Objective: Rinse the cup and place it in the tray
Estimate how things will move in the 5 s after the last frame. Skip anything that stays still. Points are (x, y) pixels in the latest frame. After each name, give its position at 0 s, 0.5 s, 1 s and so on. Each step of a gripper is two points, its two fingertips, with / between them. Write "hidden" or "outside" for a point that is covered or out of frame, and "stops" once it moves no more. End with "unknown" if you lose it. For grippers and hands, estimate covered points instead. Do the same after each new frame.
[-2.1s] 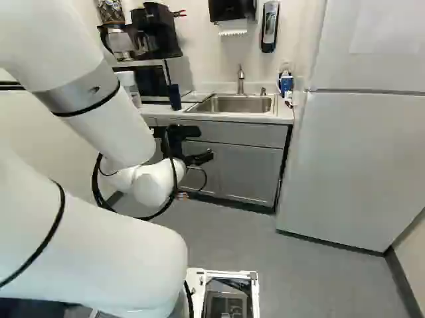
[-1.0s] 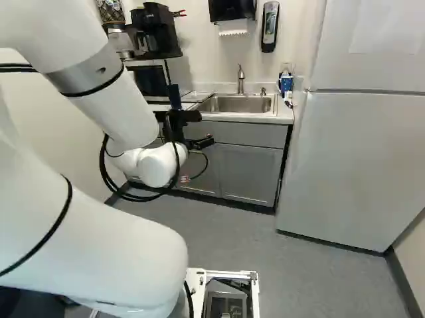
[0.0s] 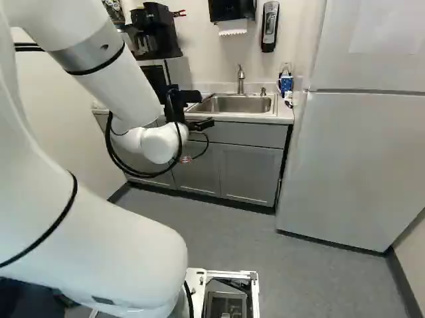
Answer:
black two-finger gripper: (179, 119)/(212, 121) (178, 112)/(212, 114) (178, 106)/(212, 108) (177, 100)/(212, 101) (176, 94)/(212, 95) (176, 88)/(212, 89) (175, 82)/(212, 83) (175, 77)/(212, 77) (174, 71)/(211, 72) (174, 66)/(211, 67) (173, 62)/(211, 62)

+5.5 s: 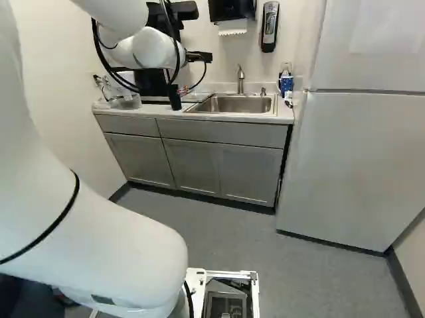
dark blue cup: (175, 97) (172, 98) (166, 100) (163, 102) (170, 103) (172, 105) (166, 107) (158, 110) (152, 112) (148, 114) (147, 115)
metal faucet handle: (240, 69) (239, 69) (236, 70) (237, 71) (250, 71) (257, 72) (257, 73) (254, 74) (250, 75) stops
black two-finger gripper: (173, 58)/(211, 58) (173, 58)/(211, 58) (173, 58)/(211, 58) (173, 58)/(211, 58) (173, 58)/(211, 58) (173, 58)/(211, 58) (173, 58)/(211, 58) (173, 58)/(211, 58) (173, 58)/(211, 58) (173, 58)/(211, 58) (182, 59)/(218, 59)

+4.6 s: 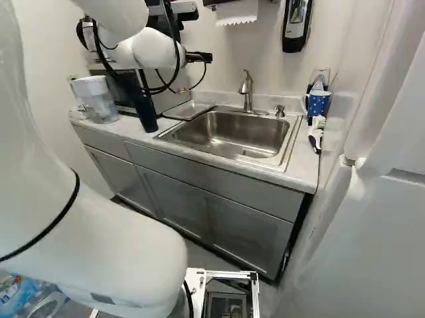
black two-finger gripper: (173, 58)/(211, 58) (184, 59)/(220, 60) (195, 61)/(230, 62) (205, 65)/(238, 67) (211, 66)/(243, 68) (216, 68)/(247, 70) (218, 67)/(249, 69) (218, 64)/(250, 66) (218, 61)/(250, 63) (215, 61)/(247, 63) (205, 64)/(238, 65)

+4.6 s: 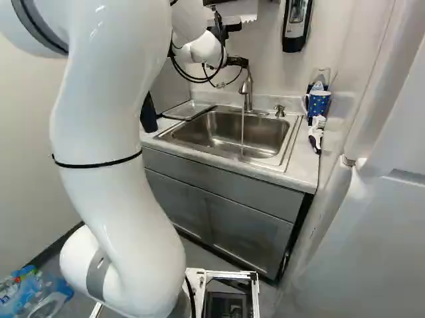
black two-finger gripper: (214, 62)/(246, 64) (203, 64)/(236, 66) (192, 72)/(227, 74) (186, 84)/(222, 87) (188, 98)/(224, 100) (196, 112)/(231, 114) (200, 118)/(235, 119) (194, 118)/(229, 119) (184, 118)/(218, 118) (172, 119)/(206, 117) (161, 120)/(195, 117)

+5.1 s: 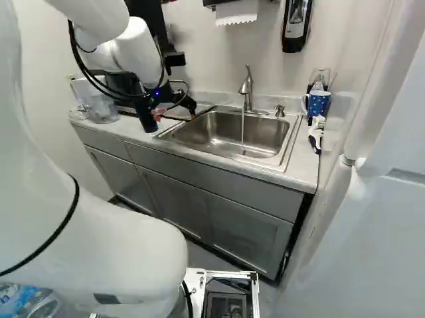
black two-finger gripper: (159, 120)/(193, 117) (147, 121)/(181, 116) (136, 121)/(171, 115) (129, 120)/(164, 115) (126, 119)/(161, 114) (127, 117)/(161, 112) (128, 114)/(160, 109) (129, 111)/(160, 107) stops

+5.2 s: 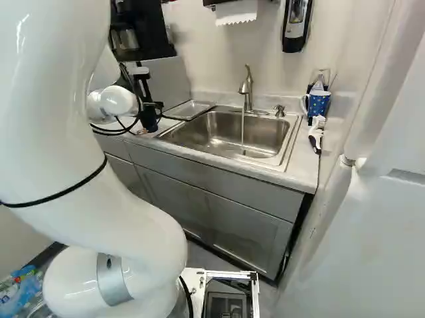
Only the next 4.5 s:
dark blue cup: (147, 115) (147, 115) (147, 115) (147, 115) (146, 115) (147, 113) (153, 107) (159, 100) (169, 97) (180, 96)
black two-finger gripper: (129, 109)/(161, 105) (129, 109)/(161, 105) (129, 109)/(161, 105) (131, 116)/(162, 112) (134, 116)/(158, 113) (137, 114)/(157, 112) (143, 107)/(163, 105) (148, 100)/(169, 98) (158, 96)/(180, 95) (169, 95)/(190, 93)

